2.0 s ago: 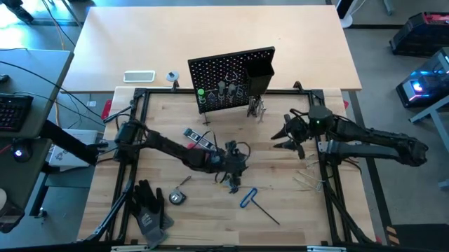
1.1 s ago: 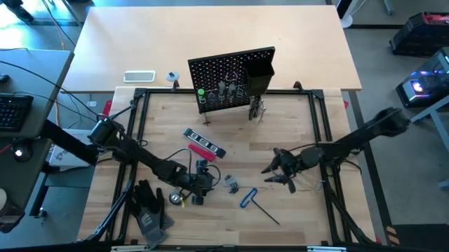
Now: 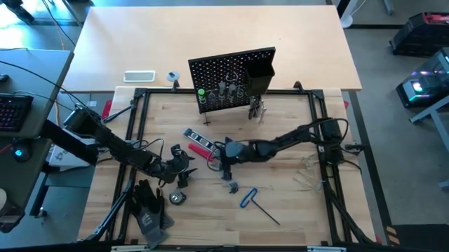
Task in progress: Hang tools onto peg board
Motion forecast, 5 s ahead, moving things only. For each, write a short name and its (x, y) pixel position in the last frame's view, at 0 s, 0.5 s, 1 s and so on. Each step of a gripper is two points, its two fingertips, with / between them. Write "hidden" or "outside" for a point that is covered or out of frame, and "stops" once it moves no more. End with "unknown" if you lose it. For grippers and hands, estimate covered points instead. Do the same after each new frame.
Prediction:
red utility knife: (202, 152) (202, 151) (203, 156) (206, 164) (206, 168) (212, 171) (217, 173) (224, 171) (233, 169) (242, 166) (246, 160)
silver and black spirit level: (204, 143) (204, 143) (203, 146) (203, 151) (204, 152) (206, 151) (206, 151) (206, 151) (206, 151) (206, 151) hidden
robot's left gripper: (195, 160)/(197, 169) (195, 161)/(197, 170) (195, 160)/(197, 169) (196, 160)/(198, 169) (197, 159)/(199, 168) (204, 167)/(204, 176) (214, 169)/(213, 179) (221, 171)/(221, 176) (229, 171)/(229, 172) (242, 166)/(241, 168) (248, 157)/(248, 158)
robot's right gripper: (211, 165)/(211, 158) (207, 158)/(208, 151) (213, 165)/(214, 159) (220, 175)/(220, 169) (221, 173)/(221, 171) (227, 173)/(227, 171) (228, 172)/(228, 170) (233, 174)/(233, 172) (243, 171)/(243, 163) (258, 164)/(259, 153) (257, 162)/(258, 151)

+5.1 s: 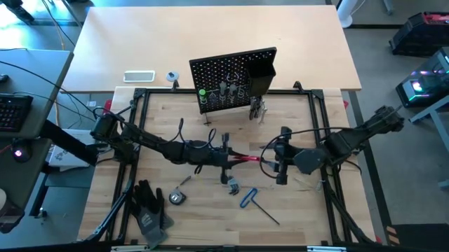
red utility knife: (246, 158) (249, 153) (250, 146) (249, 147) (251, 137) (265, 95) (266, 61) (265, 64) (263, 67) hidden hidden
robot's left gripper: (249, 156)/(249, 158) (250, 152)/(250, 154) (251, 147)/(251, 149) (250, 149)/(250, 151) (250, 142)/(251, 149) (245, 149)/(245, 158) (237, 164)/(236, 173) (230, 169)/(229, 178) stops
robot's right gripper: (258, 160)/(260, 149) (273, 152)/(274, 140) (258, 157)/(259, 144) (247, 151)/(247, 140) (243, 141)/(243, 138) (262, 94)/(263, 91) (260, 57)/(261, 54) (253, 63)/(254, 61) (257, 71)/(258, 68) (258, 75)/(261, 69) (263, 75)/(267, 67)

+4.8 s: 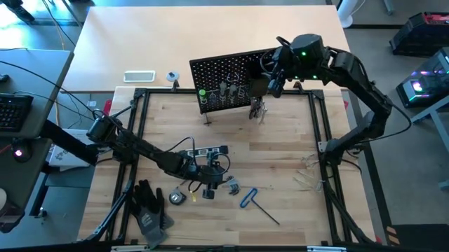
silver and black spirit level: (206, 151) (206, 151) (206, 151) (206, 151) (206, 151) (206, 151) (206, 151) (206, 151) (208, 151) (214, 152) (219, 154)
robot's left gripper: (227, 172)/(226, 181) (227, 171)/(226, 180) (227, 170)/(226, 179) (224, 168)/(223, 177) (224, 165)/(223, 174) (220, 153)/(220, 162) (199, 147)/(200, 155) (194, 147)/(196, 157) (194, 148)/(194, 158) (197, 149)/(198, 156) (211, 151)/(211, 158)
robot's right gripper: (261, 74)/(265, 67) (266, 88)/(269, 80) (276, 136)/(275, 127) (273, 161)/(271, 152) (266, 169)/(266, 161) (263, 173)/(263, 165) (263, 179)/(262, 172) (264, 183)/(262, 176) (262, 181)/(261, 174) (261, 179)/(260, 172) (259, 170)/(259, 163)

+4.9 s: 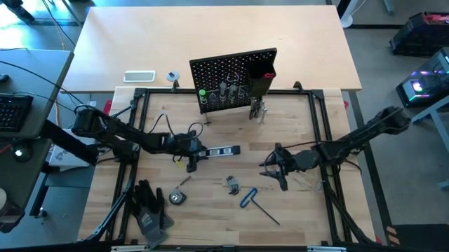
silver and black spirit level: (218, 152) (224, 162) (230, 172) (237, 180) (239, 181) (241, 179) (243, 179) (246, 174) (259, 149) (274, 103) (270, 64)
robot's left gripper: (208, 151)/(208, 158) (218, 152)/(217, 160) (222, 168)/(217, 175) (233, 178)/(226, 184) (236, 178)/(229, 184) (237, 174)/(230, 180) (236, 174)/(230, 180) (236, 170)/(226, 178) (233, 158)/(227, 166) (233, 172)/(228, 182) (232, 181)/(228, 192)
robot's right gripper: (259, 173)/(259, 166) (261, 167)/(260, 158) (263, 170)/(261, 160) (248, 180)/(245, 171) (245, 187)/(242, 181) (245, 185)/(242, 180) (244, 184)/(243, 182) (251, 177)/(250, 175) (269, 151)/(269, 149) (278, 105)/(278, 103) (268, 60)/(269, 58)

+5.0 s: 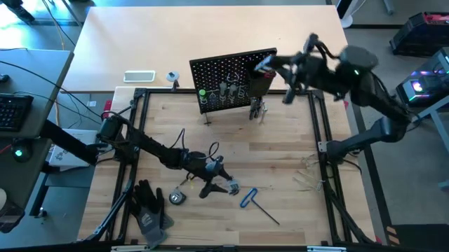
silver and black spirit level: (270, 64) (265, 52) (267, 58) (270, 64) (272, 69) stops
blue T-handle hex key: (256, 204) (256, 204) (256, 204) (256, 204) (256, 204) (256, 204) (256, 204) (256, 204) (256, 204) (255, 204) (248, 198)
robot's left gripper: (232, 181)/(228, 192) (230, 185)/(226, 197) (230, 185)/(226, 196) (229, 185)/(226, 197) (229, 185)/(226, 196) (230, 183)/(227, 194) (230, 183)/(227, 194) (229, 183)/(226, 194) (230, 182)/(227, 194) (239, 191)/(236, 202) (239, 188)/(236, 198)
robot's right gripper: (268, 60)/(269, 58) (259, 43)/(260, 41) (259, 50)/(259, 47) (267, 50)/(268, 45) (290, 49)/(292, 43) (288, 91)/(288, 84) (284, 145)/(282, 140) (271, 180)/(268, 175) (259, 193)/(257, 188) (254, 199)/(252, 195) (247, 187)/(247, 186)

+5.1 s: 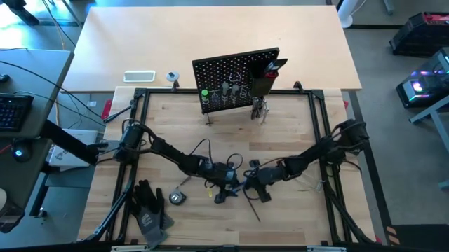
robot's left gripper: (237, 186)/(235, 196) (230, 181)/(229, 191) (228, 177)/(228, 187) (230, 179)/(230, 182) (232, 179)/(232, 180) (235, 176)/(234, 183) (237, 176)/(236, 185) (238, 176)/(238, 182) stops
robot's right gripper: (246, 184)/(246, 183) (242, 181)/(242, 181) (243, 181)/(243, 180) (251, 184)/(251, 184) (254, 183)/(254, 183) (254, 184)/(253, 179) (249, 184)/(249, 179) (246, 180)/(246, 179) (243, 178)/(243, 178) (252, 179)/(252, 176) (255, 187)/(255, 181)

